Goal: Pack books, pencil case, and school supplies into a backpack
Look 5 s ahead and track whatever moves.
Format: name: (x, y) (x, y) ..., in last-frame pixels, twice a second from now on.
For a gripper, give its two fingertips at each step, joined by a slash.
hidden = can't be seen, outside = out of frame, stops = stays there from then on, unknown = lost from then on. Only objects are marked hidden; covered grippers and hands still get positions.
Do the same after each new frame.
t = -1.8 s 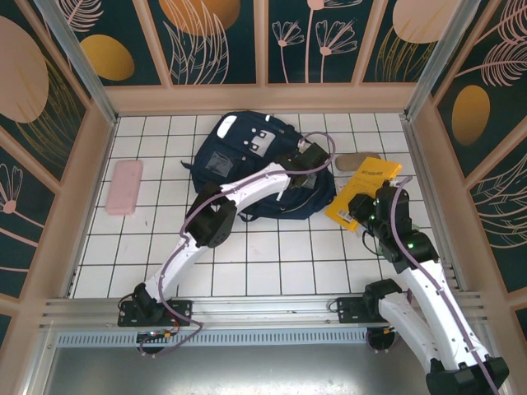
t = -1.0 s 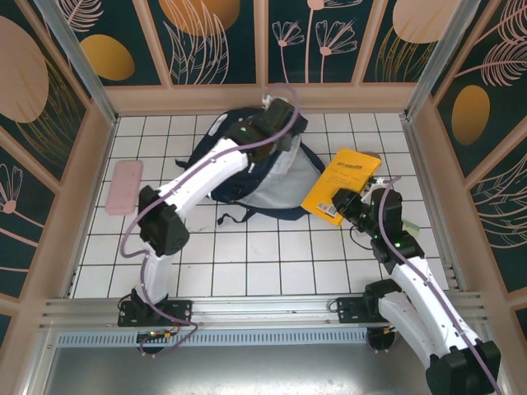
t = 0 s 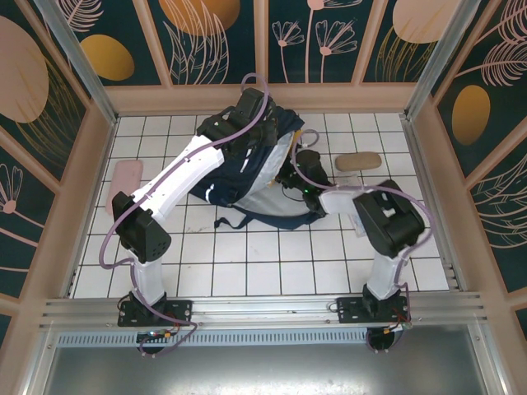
navy backpack: (255, 169) (255, 169) (254, 170) (252, 171) (250, 172) (243, 172) (236, 173) (231, 173) stops
pink pencil case: (124, 187) (124, 187) (124, 187) (124, 187) (124, 187) (124, 187) (124, 187) (124, 187) (124, 187) (124, 188) (138, 207)
left gripper: (276, 143)/(271, 145) (273, 140)/(268, 142) (270, 143)/(265, 144) (267, 146)/(262, 147) (264, 149)/(259, 150) (258, 151)/(253, 153) (252, 153)/(247, 155) (196, 133)/(188, 146) (146, 150)/(137, 162) (134, 165)/(126, 176) (143, 191)/(136, 204)
right gripper: (274, 171)/(276, 178) (266, 160)/(268, 170) (268, 162)/(270, 173) (270, 163)/(272, 175) (272, 164)/(275, 177) (279, 167)/(280, 180) (286, 170)/(284, 182) (289, 166)/(287, 179) (275, 163)/(273, 176) (267, 165)/(265, 178) (259, 169)/(257, 181)

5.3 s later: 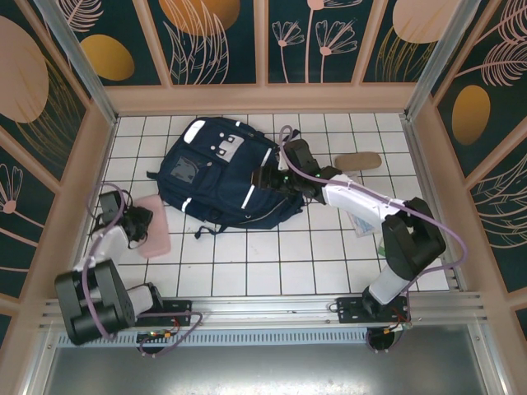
navy backpack: (230, 173) (230, 173) (230, 173) (230, 173) (232, 171) (235, 170) (236, 169) (237, 168) (238, 164) (239, 157) (239, 157)
pink pencil case: (152, 226) (170, 234) (170, 234) (175, 232) (199, 231) (214, 231) (215, 231) (211, 230) (205, 231) stops
left gripper: (153, 212)/(147, 226) (163, 208)/(156, 224) (165, 204)/(155, 219) (173, 213)/(162, 225) (195, 220)/(185, 232) (207, 223)/(198, 235) (207, 222)/(198, 234) (205, 222)/(195, 233) (200, 222)/(192, 233) (198, 221)/(191, 233) (202, 233)/(195, 244)
right gripper: (254, 171)/(252, 184) (242, 177)/(241, 191) (238, 181)/(237, 194) (237, 181)/(236, 194) (234, 183)/(234, 196) (230, 185)/(231, 198) (228, 186)/(228, 199) (229, 197)/(231, 210) (229, 209)/(232, 223) (221, 200)/(226, 215) (212, 216)/(217, 230)

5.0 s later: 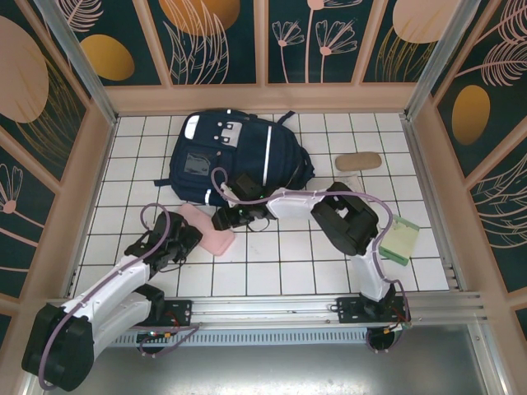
pink pencil case: (205, 230) (202, 230) (197, 231) (194, 230) (198, 226) (204, 223) (239, 195) (289, 173) (321, 169) (328, 167) (331, 169)
left gripper: (202, 233)/(195, 244) (198, 235)/(192, 246) (195, 238)/(189, 250) (197, 239)/(191, 251) (196, 238)/(190, 249) (195, 232)/(189, 244) (203, 203)/(196, 216) (231, 182)/(222, 193) (259, 177)/(247, 185) (280, 166)/(266, 171) (294, 169)/(278, 171)
right gripper: (212, 216)/(217, 230) (209, 219)/(214, 233) (204, 224)/(208, 235) (194, 229)/(198, 239) (198, 227)/(202, 237) (206, 222)/(210, 231) (243, 197)/(246, 207) (291, 179)/(294, 187) (321, 175)/(323, 183) (327, 174)/(330, 182) (329, 177)/(332, 184)

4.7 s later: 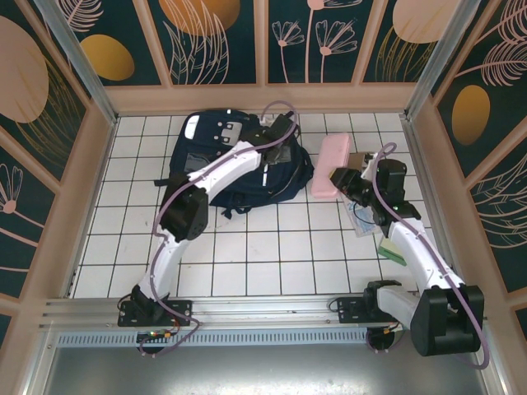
pink pencil case: (331, 165) (331, 170) (327, 171) (310, 172) (281, 174) (257, 171) (246, 170) stops
left gripper: (290, 160)/(275, 163) (293, 173)/(279, 175) (283, 172)/(278, 174) (270, 150)/(264, 152) (267, 148)/(261, 150) (263, 145)/(258, 146) (256, 137)/(251, 139) (251, 136)/(246, 138) (250, 139)/(245, 141) (246, 140)/(241, 142) (244, 147)/(239, 149)
right gripper: (329, 173)/(332, 180) (329, 179)/(332, 185) (326, 178)/(329, 185) (311, 177)/(313, 184) (283, 176)/(285, 182) (259, 175)/(262, 182) (249, 176)/(254, 186) (249, 169)/(251, 181) (252, 166)/(253, 178) (277, 159)/(272, 173) (339, 174)/(333, 185)

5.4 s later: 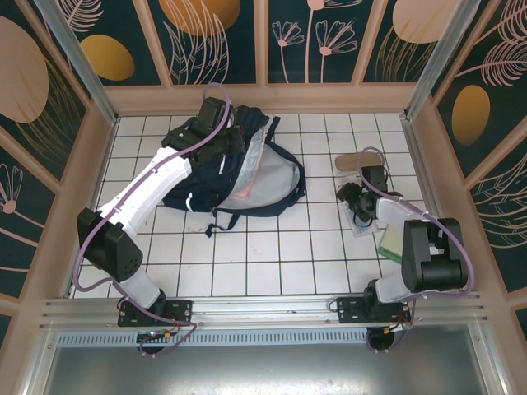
navy backpack: (235, 165) (233, 167) (225, 170) (220, 171) stops
clear plastic ruler set packet: (357, 206) (335, 209) (330, 210) (330, 210) (329, 210) (328, 210) (326, 211) (326, 211) (326, 210) (328, 204) (330, 201)
left gripper: (244, 150)/(239, 151) (245, 155)/(240, 156) (245, 165)/(239, 167) (265, 163)/(261, 175) (292, 180)/(289, 193) (313, 197)/(312, 211) (315, 197)/(314, 211) (315, 197)/(314, 211) (314, 197)/(313, 211) (313, 197)/(312, 211) (294, 182)/(285, 189)
right gripper: (342, 187)/(337, 197) (336, 182)/(330, 193) (335, 192)/(330, 202) (338, 198)/(334, 208) (337, 198)/(331, 208) (333, 198)/(327, 208) (328, 199)/(323, 208) (331, 199)/(327, 209) stops

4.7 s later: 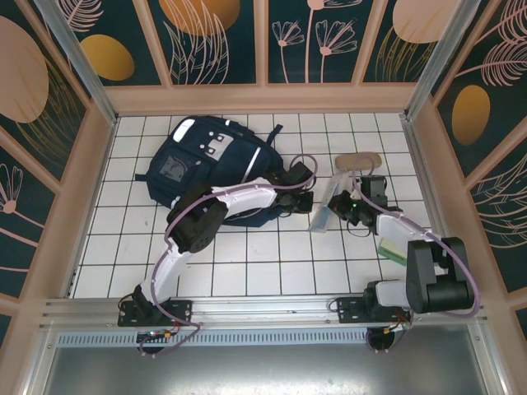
clear plastic ruler set packet: (329, 202) (330, 201) (331, 202) (306, 188) (260, 168) hidden hidden hidden hidden hidden hidden
green calculator: (399, 239) (399, 239) (399, 239) (399, 239) (399, 239) (399, 239) (399, 239) (399, 239) (379, 232) (359, 225) (339, 218)
left gripper: (313, 197)/(311, 211) (282, 172)/(267, 174) (276, 190)/(264, 188) (261, 157)/(255, 159) (247, 148)/(241, 150) (241, 145)/(236, 146) (242, 148)/(236, 150) (245, 158)/(239, 160) (250, 154)/(246, 160) (256, 150)/(253, 160) (261, 146)/(260, 160)
right gripper: (330, 201)/(328, 207) (333, 200)/(330, 206) (332, 201)/(329, 207) (308, 188)/(306, 194) (264, 171)/(263, 177) (246, 163)/(245, 174) (252, 156)/(252, 170) (281, 157)/(276, 170) (293, 169)/(295, 187) (305, 181)/(314, 203) (318, 193)/(333, 219)

